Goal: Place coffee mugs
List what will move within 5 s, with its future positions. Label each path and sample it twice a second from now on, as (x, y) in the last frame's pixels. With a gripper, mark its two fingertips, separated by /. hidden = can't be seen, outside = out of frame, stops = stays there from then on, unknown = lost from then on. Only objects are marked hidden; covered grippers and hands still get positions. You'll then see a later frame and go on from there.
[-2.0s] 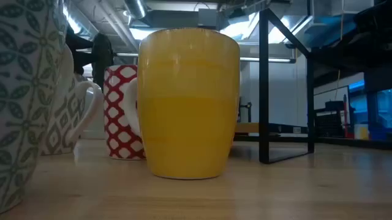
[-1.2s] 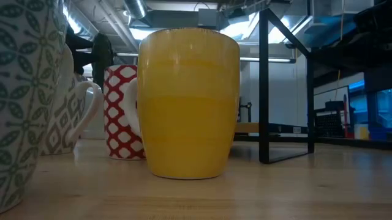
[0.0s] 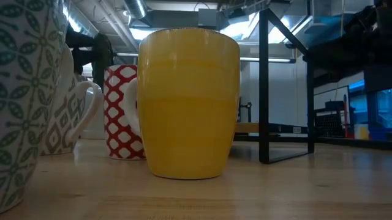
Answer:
grey diamond-patterned mug: (65, 113) (65, 113) (65, 113) (65, 113) (65, 113) (66, 110) (67, 103) hidden hidden hidden hidden
black metal rack with wooden shelf: (236, 103) (236, 103) (236, 103) (236, 103) (236, 103) (236, 103) (236, 103) (236, 103) (230, 103) (221, 104) (219, 104)
left gripper: (100, 57)/(97, 42) (76, 46)/(66, 40) (85, 18)/(90, 13) (75, 57)/(84, 50) (68, 85)/(78, 80) (69, 87)/(76, 86) (82, 81)/(88, 80) (136, 77)/(141, 75) (172, 75)/(176, 73) (182, 75)/(185, 73) (183, 75)/(186, 73)
right gripper: (303, 59)/(306, 50) (302, 56)/(306, 45) (301, 63)/(306, 52) (301, 65)/(305, 53) stops

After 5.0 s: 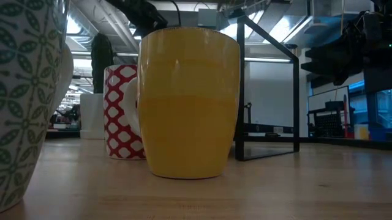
black metal rack with wooden shelf: (219, 104) (219, 104) (217, 104) (216, 104) (211, 104) stops
left gripper: (183, 75)/(186, 73) (183, 75)/(186, 73) (182, 75)/(185, 73) (181, 76)/(184, 73) (175, 68)/(179, 63) (172, 35)/(171, 30) (158, 55)/(162, 50) (152, 85)/(160, 81) (152, 89)/(161, 85) (141, 61)/(148, 57) (141, 70)/(151, 67)

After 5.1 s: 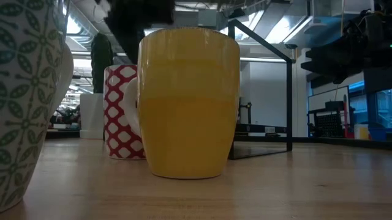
red and white patterned mug: (136, 112) (133, 110) (129, 93) (133, 89) (136, 100) stops
left gripper: (142, 75)/(153, 71) (135, 86)/(141, 84) (130, 73)/(136, 72) (131, 76)/(136, 75) (131, 90)/(136, 88) (130, 91)/(134, 89) (130, 91)/(135, 90) (129, 91)/(137, 89) (138, 78)/(147, 76) (141, 58)/(149, 56) (132, 78)/(142, 77)

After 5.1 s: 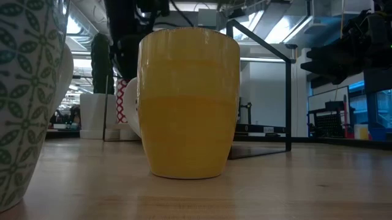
yellow mug: (186, 102) (186, 102) (186, 102) (186, 102) (186, 102) (186, 102) (186, 102) (186, 102) (177, 99) (161, 83) (154, 57)
left gripper: (129, 84)/(140, 84) (130, 86)/(140, 84) (144, 58)/(152, 56) (156, 38)/(164, 34) (158, 48)/(168, 44) (164, 53)/(177, 49) (162, 60)/(175, 56) (155, 66)/(166, 63) (154, 67)/(160, 64) (149, 55)/(155, 53) (146, 37)/(151, 35)

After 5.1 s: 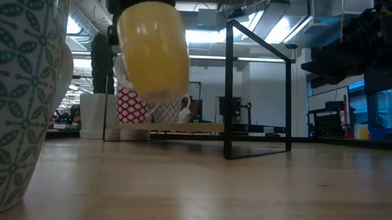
yellow mug: (153, 52) (185, 45) (198, 59) (192, 79) (189, 87) (190, 94) (190, 101) (214, 114) (233, 126) (232, 127) (225, 128)
left gripper: (146, 33)/(151, 31) (172, 37)/(175, 34) (182, 54)/(186, 52) (177, 69)/(181, 68) (178, 72)/(180, 69) (185, 73)/(184, 67) (192, 73)/(189, 65) (193, 73)/(189, 65) (196, 68)/(191, 62) (200, 61)/(195, 56) (201, 58)/(199, 51)
right gripper: (301, 66)/(311, 52) (301, 66)/(311, 53) (301, 66)/(311, 54) (301, 66)/(311, 54) (301, 66)/(311, 54) (301, 66)/(311, 54) (301, 66)/(311, 54) (300, 66)/(310, 55) (298, 60)/(305, 53) (285, 62)/(289, 58) (259, 85)/(260, 79)

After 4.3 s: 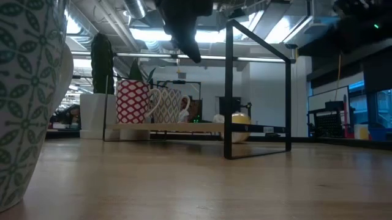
yellow mug: (235, 127) (228, 128) (221, 128) (215, 128) (213, 128) (211, 127) (216, 126) (226, 125) (235, 125) (238, 122) (238, 113)
left gripper: (199, 62)/(193, 57) (200, 59)/(197, 53) (202, 56)/(202, 49) (203, 53)/(205, 45) stops
right gripper: (295, 53)/(300, 49) (269, 76)/(272, 71) (244, 99)/(243, 93) (223, 118)/(221, 111) (222, 123)/(220, 116) (221, 124)/(220, 118) (228, 124)/(225, 120) (238, 125)/(236, 122) (249, 127)/(246, 124) (255, 120)/(251, 117) (255, 108)/(251, 106)

